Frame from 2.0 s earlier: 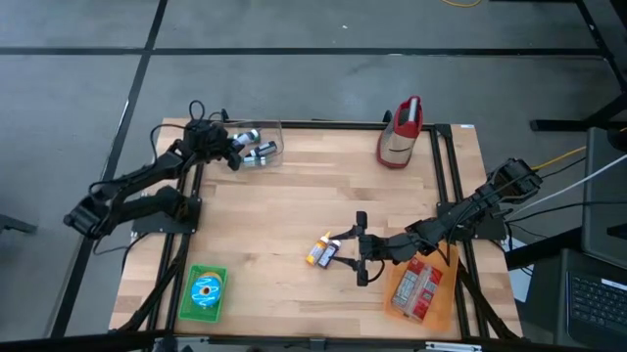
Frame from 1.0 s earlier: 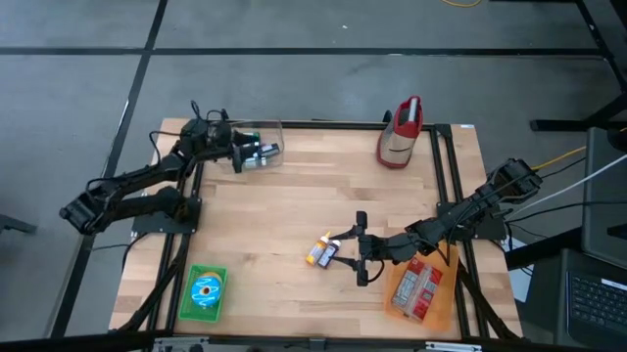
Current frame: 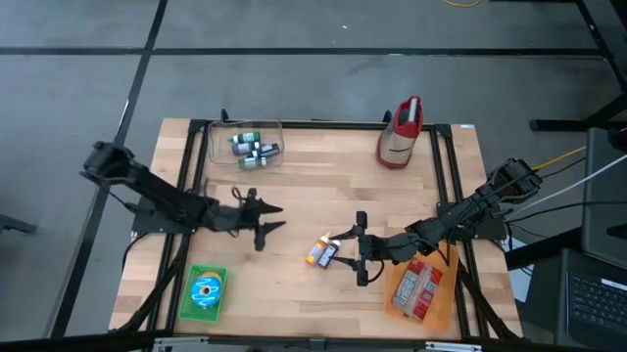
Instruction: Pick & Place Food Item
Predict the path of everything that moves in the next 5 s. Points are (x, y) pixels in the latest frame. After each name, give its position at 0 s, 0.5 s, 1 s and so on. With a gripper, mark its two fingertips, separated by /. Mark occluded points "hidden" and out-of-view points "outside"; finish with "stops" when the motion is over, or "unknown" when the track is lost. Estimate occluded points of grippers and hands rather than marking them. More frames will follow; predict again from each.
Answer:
orange food coloring bottle: (317, 249) (317, 249) (317, 249) (317, 248) (317, 245) (312, 239) (293, 216) (262, 169) (243, 145) (247, 141) (256, 141)
robot's left gripper: (284, 211)/(286, 222) (316, 231)/(320, 243) (317, 235)/(323, 247) (317, 240)/(322, 251) (317, 242)/(322, 253) (317, 245)/(319, 251) (296, 216)/(299, 222) (264, 169)/(267, 174) (245, 144)/(249, 148) (247, 141)/(251, 145) (252, 133)/(259, 140)

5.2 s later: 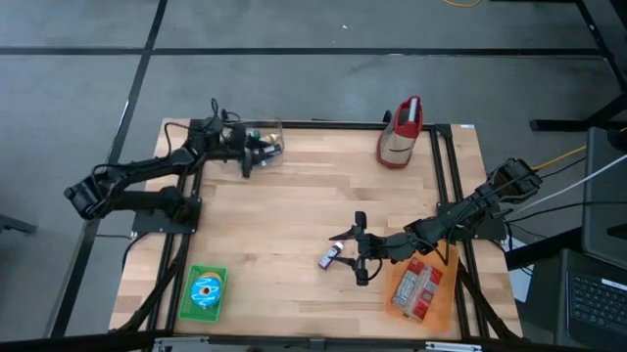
robot's left gripper: (270, 145)/(273, 153) (287, 192)/(280, 202) (294, 219)/(295, 230) (318, 228)/(321, 240) (330, 232)/(333, 244) (326, 230)/(331, 241) (323, 234)/(328, 245) (324, 235)/(328, 246) (325, 234)/(329, 245) (325, 238)/(329, 249) (325, 240)/(329, 250)
robot's right gripper: (328, 256)/(329, 239) (328, 256)/(329, 239) (328, 256)/(329, 239) (328, 256)/(329, 239) (328, 256)/(329, 239) (328, 256)/(329, 239) (349, 284)/(342, 266) (399, 279)/(388, 260) (413, 258)/(403, 241) (416, 250)/(407, 234) (412, 246)/(404, 230)

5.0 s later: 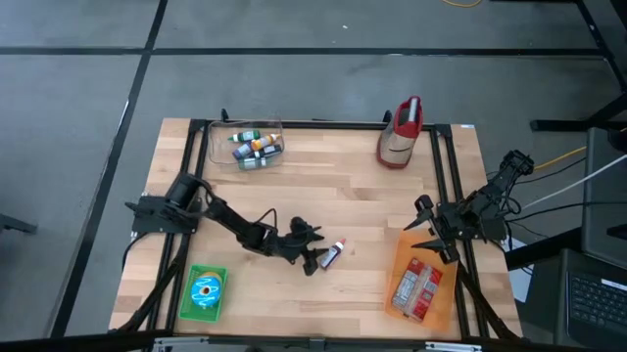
dark red food coloring bottle: (331, 255) (331, 254) (331, 254) (330, 249) (330, 242) (333, 241) (336, 236) (340, 226) (319, 196) (277, 157) (256, 140)
robot's left gripper: (325, 240)/(329, 250) (339, 254)/(341, 265) (339, 256)/(342, 269) (336, 247)/(340, 261) (336, 237)/(341, 251) (328, 237)/(335, 249) (330, 238)/(334, 248) (338, 231)/(340, 238) (331, 198)/(332, 205) (277, 156)/(280, 162) (255, 141)/(259, 145)

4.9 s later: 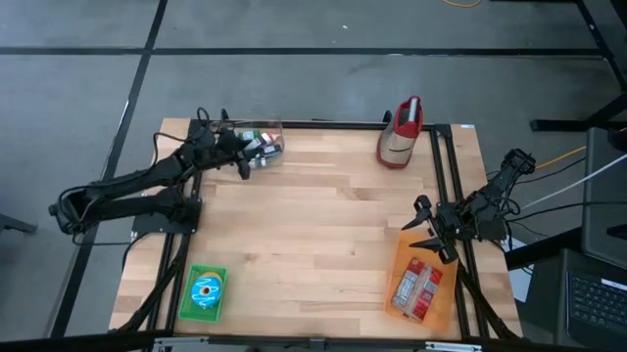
dark red food coloring bottle: (259, 142) (247, 134) (258, 138) (270, 141) stops
robot's left gripper: (259, 143)/(262, 148) (246, 136)/(251, 140) (250, 134)/(256, 140) (254, 125)/(256, 136) (229, 170)/(218, 185) (212, 200)/(198, 215) (210, 201)/(195, 214) (207, 196)/(196, 212) (195, 173)/(193, 192) (209, 171)/(208, 189) (241, 173)/(240, 188)
robot's right gripper: (410, 245)/(402, 230) (410, 245)/(402, 230) (410, 245)/(402, 230) (412, 246)/(404, 231) (432, 253)/(420, 237) (444, 268)/(429, 253) (441, 268)/(426, 252) (428, 262)/(416, 244) (396, 250)/(391, 229) (397, 242)/(391, 223) (415, 251)/(405, 235)

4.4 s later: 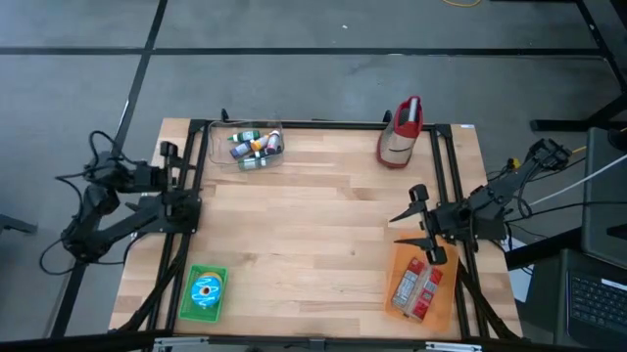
robot's left gripper: (202, 169)/(201, 187) (238, 171)/(237, 187) (243, 173)/(243, 188) (248, 173)/(249, 187) (251, 177)/(252, 191) (251, 177)/(252, 190) (247, 186)/(245, 201) (245, 191)/(242, 206) (245, 186)/(243, 201) (245, 183)/(244, 198) (245, 179)/(244, 194)
robot's right gripper: (394, 242)/(389, 223) (411, 249)/(402, 232) (418, 252)/(408, 236) (404, 252)/(397, 237) (401, 251)/(394, 235) (402, 250)/(395, 235) (402, 251)/(395, 235) (401, 251)/(395, 235) (409, 240)/(402, 224) (410, 240)/(402, 224) (405, 232)/(400, 216)

